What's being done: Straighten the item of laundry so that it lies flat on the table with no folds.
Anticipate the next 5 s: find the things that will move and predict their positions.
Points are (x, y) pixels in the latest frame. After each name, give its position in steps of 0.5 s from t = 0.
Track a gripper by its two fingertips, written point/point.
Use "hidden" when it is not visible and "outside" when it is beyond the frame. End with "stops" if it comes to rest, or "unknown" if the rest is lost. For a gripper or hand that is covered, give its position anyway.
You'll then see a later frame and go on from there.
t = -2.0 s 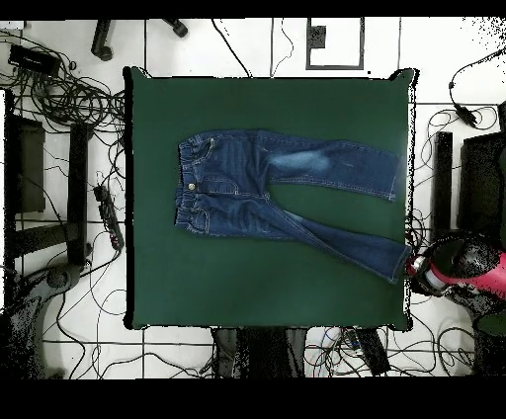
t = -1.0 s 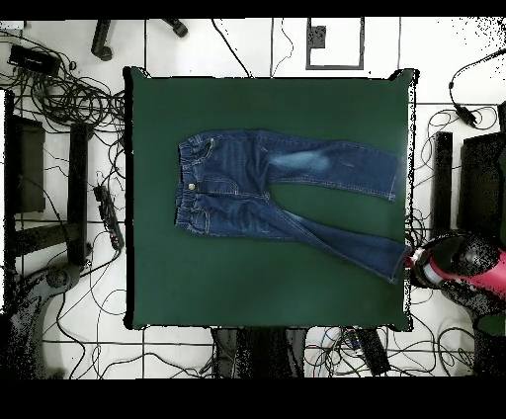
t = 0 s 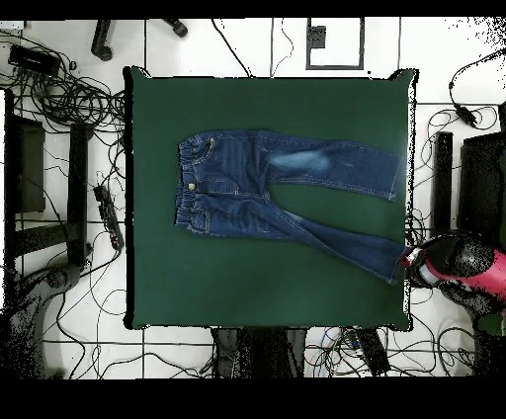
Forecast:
gripper: (401, 265)/(411, 276) (397, 267)/(408, 279) (398, 267)/(408, 278) (397, 273)/(408, 284) (404, 278)/(415, 290) (408, 277)/(419, 289) (407, 273)/(417, 285) (405, 272)/(416, 284) (404, 271)/(414, 283) (404, 265)/(414, 277) (402, 260)/(411, 272)

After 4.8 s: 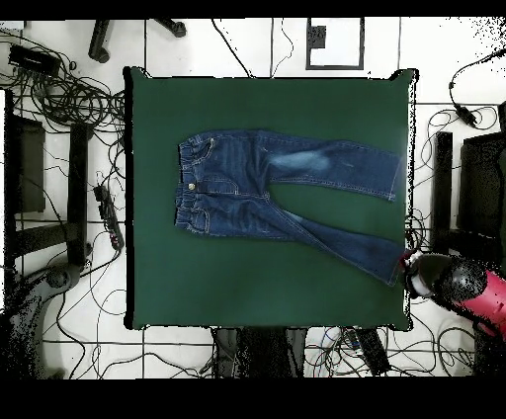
gripper: (404, 262)/(413, 274) (398, 259)/(408, 271) (396, 264)/(406, 276) (388, 270)/(399, 281) (388, 271)/(398, 283) (389, 271)/(399, 282) (389, 271)/(399, 283) (390, 276)/(393, 279) stops

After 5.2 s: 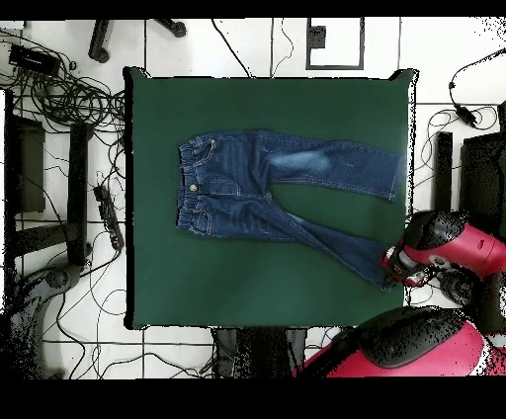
gripper: (388, 281)/(388, 281) (388, 280)/(388, 280) (399, 266)/(399, 266) (412, 244)/(412, 244) (429, 235)/(429, 235) (442, 231)/(442, 231) (459, 237)/(459, 237) (452, 249)/(452, 249) (427, 259)/(427, 259) (416, 264)/(416, 264) (410, 273)/(410, 273)

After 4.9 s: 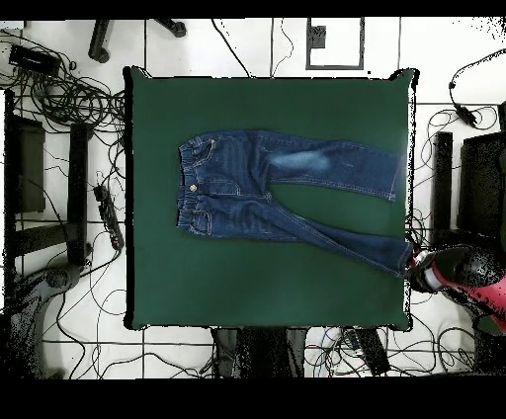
gripper: (411, 271)/(411, 271) (408, 276)/(408, 276) (403, 267)/(403, 267) (404, 267)/(404, 267) (404, 267)/(404, 267) (409, 262)/(409, 262) (411, 250)/(411, 250) (407, 255)/(407, 255) (405, 254)/(405, 254) (396, 248)/(396, 248) (393, 249)/(393, 249)

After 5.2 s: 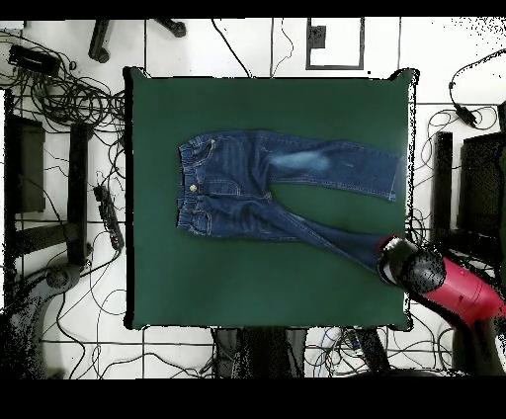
gripper: (395, 251)/(395, 251) (393, 250)/(393, 250) (385, 247)/(396, 259) (383, 252)/(394, 264) (386, 251)/(396, 263) (377, 255)/(386, 268) (370, 260)/(378, 273) (363, 266)/(371, 279) stops

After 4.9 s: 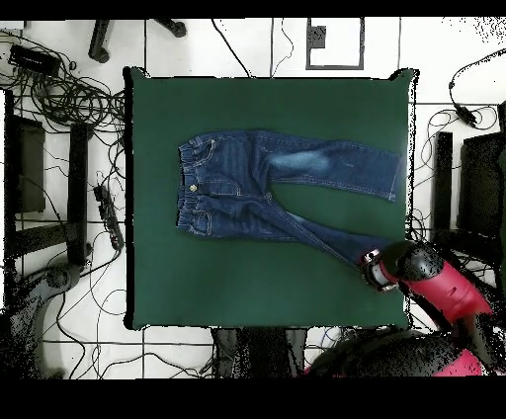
gripper: (361, 267)/(368, 280) (361, 267)/(366, 280) (361, 267)/(365, 281) (361, 266)/(367, 280) (361, 267)/(361, 267) (361, 267)/(361, 267) (361, 267)/(361, 267) (361, 267)/(361, 267) (362, 267)/(362, 267) (363, 267)/(363, 267) (372, 260)/(372, 260)

